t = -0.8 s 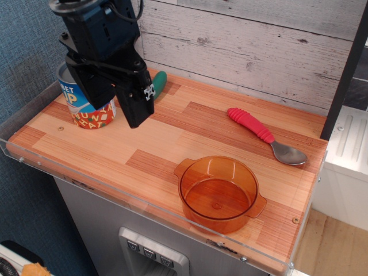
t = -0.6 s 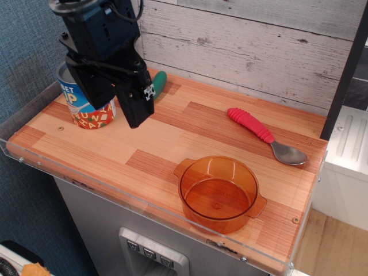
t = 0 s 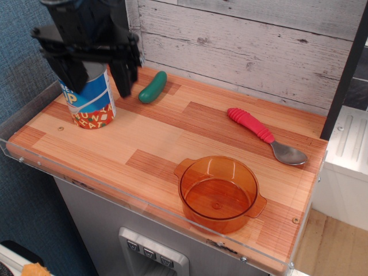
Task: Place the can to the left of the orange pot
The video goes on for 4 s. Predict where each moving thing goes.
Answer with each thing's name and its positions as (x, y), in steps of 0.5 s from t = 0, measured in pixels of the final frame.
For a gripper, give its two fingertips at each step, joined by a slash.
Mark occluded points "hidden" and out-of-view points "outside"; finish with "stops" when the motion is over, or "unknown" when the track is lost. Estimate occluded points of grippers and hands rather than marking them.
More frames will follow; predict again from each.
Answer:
alphabet soup can: (87, 93) (87, 94) (88, 95) (88, 97) (89, 99) (99, 114) (114, 130) (125, 143) (134, 154)
black robot gripper: (78, 92)/(125, 96) (59, 60)/(106, 55) (56, 67)/(99, 58) (53, 73)/(93, 62) (50, 79)/(87, 66) (67, 93)/(108, 81) (82, 106)/(126, 96) (94, 116)/(140, 108) (103, 122)/(151, 117)

